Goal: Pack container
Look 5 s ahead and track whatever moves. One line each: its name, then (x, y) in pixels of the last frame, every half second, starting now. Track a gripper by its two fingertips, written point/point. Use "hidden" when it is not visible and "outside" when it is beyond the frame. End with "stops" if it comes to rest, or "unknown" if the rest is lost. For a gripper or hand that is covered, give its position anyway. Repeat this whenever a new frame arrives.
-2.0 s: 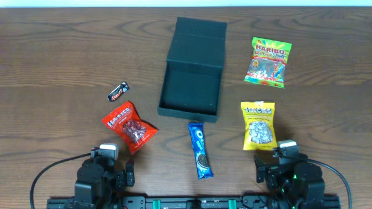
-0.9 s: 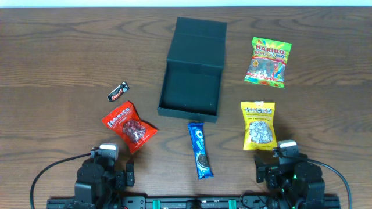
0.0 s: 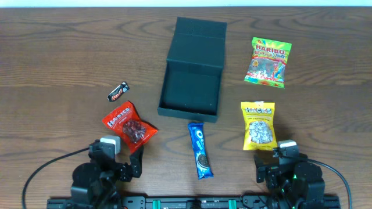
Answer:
red Hacks candy bag: (130, 126) (130, 126) (130, 126) (130, 126) (130, 126) (130, 126) (130, 126) (130, 127) (130, 126) (133, 121) (150, 104)
robot's left gripper: (114, 143)/(141, 148) (108, 124)/(137, 123) (130, 119)/(156, 118) (123, 130)/(145, 112) (121, 131)/(139, 109) (120, 132)/(138, 112) (121, 136)/(138, 118) (124, 133)/(135, 122) (127, 129)/(132, 125) (128, 128)/(129, 128) (123, 112)/(124, 112)

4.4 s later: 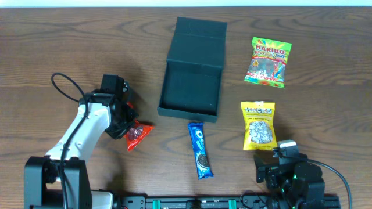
red Hacks candy bag: (130, 125) (146, 108) (163, 90) (176, 81) (179, 84) (181, 85) (179, 88) stops
robot's left gripper: (129, 127)/(129, 126) (122, 118)/(123, 118) (153, 91)/(153, 91) (172, 80)/(173, 80) (176, 82)/(176, 82) (180, 84)/(181, 84) (177, 85)/(177, 85) (169, 85)/(182, 86) (143, 74)/(175, 76) (117, 101)/(151, 101) (102, 115)/(137, 113)
robot's right gripper: (256, 157)/(286, 151) (256, 157)/(286, 151) (256, 157)/(286, 151) (256, 157)/(286, 151) (256, 157)/(286, 151) (256, 157)/(286, 151) (256, 157)/(286, 151) (256, 157)/(286, 151) (256, 157)/(286, 151) (257, 157)/(287, 151) (260, 134)/(293, 128)

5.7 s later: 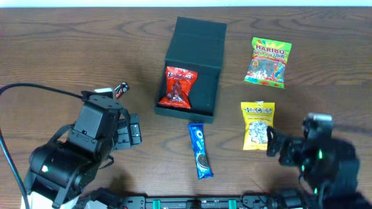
robot's right gripper: (269, 128)/(303, 130) (258, 121)/(289, 126) (249, 117)/(279, 119) (251, 120)/(278, 119) (249, 126)/(276, 126) (248, 127)/(275, 127) (248, 126)/(274, 126) (247, 125)/(273, 126) (250, 130)/(268, 131) (254, 130)/(264, 130) (258, 129)/(261, 129)

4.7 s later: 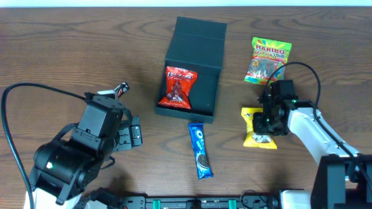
yellow Hacks candy bag: (259, 128) (259, 123) (238, 104) (225, 100) (212, 97) (199, 93) (202, 95) stops
robot's right gripper: (256, 129)/(262, 129) (256, 124)/(259, 124) (235, 103)/(237, 104) (208, 96)/(209, 97) (203, 96)/(205, 97) (200, 93)/(201, 93) (189, 92)/(215, 97) (199, 84)/(229, 86) (269, 60)/(299, 71) (262, 60)/(288, 68) (260, 51)/(286, 57)

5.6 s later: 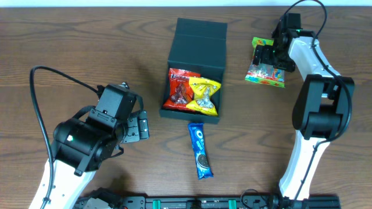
green Haribo gummy bag: (268, 62) (267, 63) (273, 57) (266, 55) (221, 75) (200, 86) (196, 87) (196, 87) (205, 83) (203, 88) (201, 89)
robot's right gripper: (256, 62)/(280, 67) (260, 65)/(275, 68) (271, 59)/(271, 59) (274, 51)/(274, 51) (216, 75)/(216, 75) (201, 88)/(201, 88) (199, 87)/(202, 87) (189, 85)/(217, 86) (206, 78)/(234, 79) (199, 74)/(227, 75) (188, 79)/(217, 77)

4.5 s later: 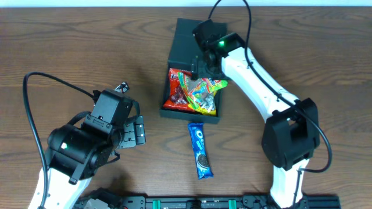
robot's right gripper: (199, 74)/(227, 75) (188, 79)/(217, 77) (185, 76)/(216, 72) (151, 85)/(178, 72) (156, 92)/(182, 80) (161, 90)/(187, 80) (167, 99)/(193, 87) (170, 103)/(194, 88) (176, 79)/(208, 70) (182, 75)/(213, 83) (178, 75)/(203, 91)

